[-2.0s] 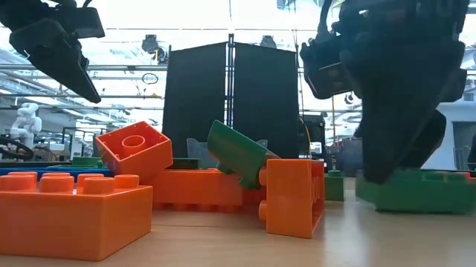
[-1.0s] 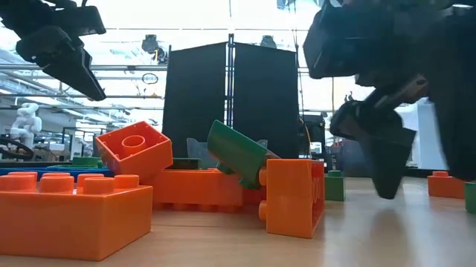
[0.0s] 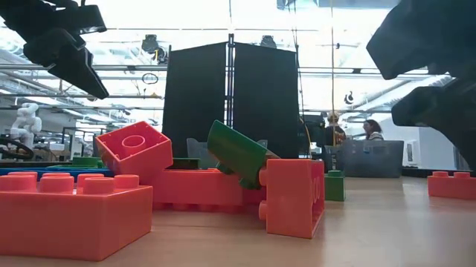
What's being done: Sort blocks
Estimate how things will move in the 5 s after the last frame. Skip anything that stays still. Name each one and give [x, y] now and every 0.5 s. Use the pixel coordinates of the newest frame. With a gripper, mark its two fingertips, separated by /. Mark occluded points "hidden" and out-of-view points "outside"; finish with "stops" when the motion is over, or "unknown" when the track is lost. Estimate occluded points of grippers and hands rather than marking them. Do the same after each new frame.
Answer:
long green brick: hidden hidden hidden [364, 184] [363, 183] [381, 180] [312, 134] [256, 107] [254, 118] hidden hidden
robot's right gripper: outside [434, 196]/[382, 187] [329, 127]/[300, 130] [323, 131]/[340, 140] [323, 165]/[355, 172] [354, 199]/[383, 200] [319, 166]/[326, 167] [236, 98]/[241, 100] [237, 126]/[242, 128] [217, 84]/[227, 102] [323, 120]/[297, 135]

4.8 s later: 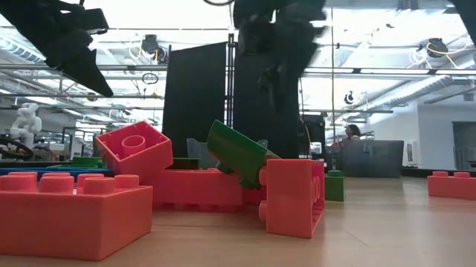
robot's right gripper: [283, 98]/[274, 114] [325, 133]/[292, 144] [338, 150]/[290, 157] [344, 210]/[298, 201] [320, 206]/[302, 203] [237, 139]/[235, 139] [228, 108]/[233, 109] [230, 124]/[239, 125] [223, 108]/[228, 125] [291, 149]/[276, 155] [290, 185]/[283, 185]

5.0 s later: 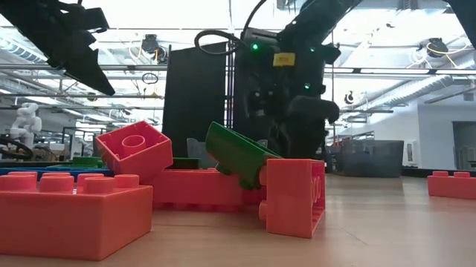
small red brick: hidden hidden hidden [194, 91] [174, 99] [154, 107] [149, 114] [149, 118] hidden hidden hidden
robot's right gripper: [290, 185]/[283, 185] [296, 193]/[292, 192] [237, 145]/[238, 147] [179, 60]/[184, 65] [156, 59]/[161, 65] [139, 94]/[145, 99] [142, 107]/[148, 111] [133, 119]/[139, 124] [136, 119]/[143, 125] [130, 112]/[142, 124] [191, 26]/[195, 32]

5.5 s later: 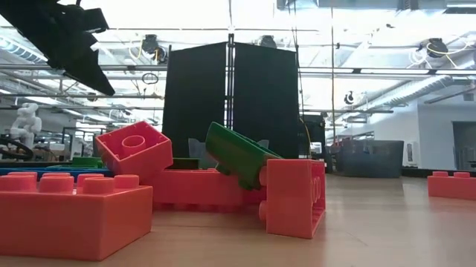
long red brick: [458, 185] [458, 185] [458, 185] [439, 179] [408, 169] [353, 148] [221, 96] [163, 95] [142, 110] [142, 116] hidden
robot's right gripper: outside/[342, 1] [456, 88]/[457, 88] [460, 111]/[466, 125] [464, 164]/[469, 172] outside [360, 157]/[365, 158] [217, 99]/[224, 103] [155, 100]/[162, 104] [132, 109]/[138, 113] [135, 118]/[142, 123] [137, 125]/[145, 130]

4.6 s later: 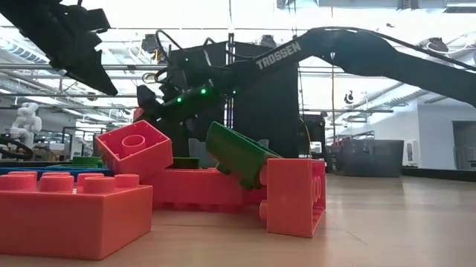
curved green brick: [240, 156] [240, 156] [240, 156] [240, 156] [240, 156] [240, 156] [240, 156] [240, 156] [240, 156] [234, 167] [231, 174]
red brick: [293, 197] [293, 197] [293, 197] [293, 197] [293, 197] [293, 197] [293, 197] [293, 197] [293, 197] [305, 200] [312, 201]
long red brick: [264, 188] [264, 188] [264, 188] [264, 188] [264, 188] [264, 188] [264, 188] [264, 188] [264, 188] [277, 187] [286, 186]
robot's right gripper: [133, 125]/[140, 129] [134, 122]/[146, 130] [131, 89]/[145, 99] [236, 68]/[234, 76] [257, 109]/[260, 118] [237, 107]/[250, 116] [229, 125]/[251, 130] [227, 146]/[252, 151] [233, 166]/[260, 170] [241, 170]/[241, 170] [226, 140]/[227, 141]

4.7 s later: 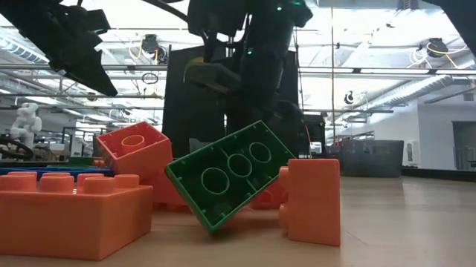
curved green brick: [231, 174] [231, 174] [231, 174] [227, 173] [224, 173] [234, 178] [275, 197] [282, 198] stops
red brick: [312, 201] [312, 201] [312, 201] [306, 198] [300, 195] [340, 193] [473, 194] hidden hidden hidden hidden
long red brick: [286, 186] [286, 186] [286, 186] [291, 186] [295, 185] [300, 185] [296, 169] [278, 123] [218, 101] [154, 99] hidden
robot's right gripper: [234, 164]/[234, 164] [266, 107]/[266, 108] [329, 109]/[310, 130] [326, 143]/[303, 157] [314, 174]/[295, 183] [309, 193]/[304, 196] [311, 198]/[310, 198] [295, 124]/[295, 124] [213, 91]/[213, 91] [140, 102]/[140, 102] [138, 108]/[139, 109]

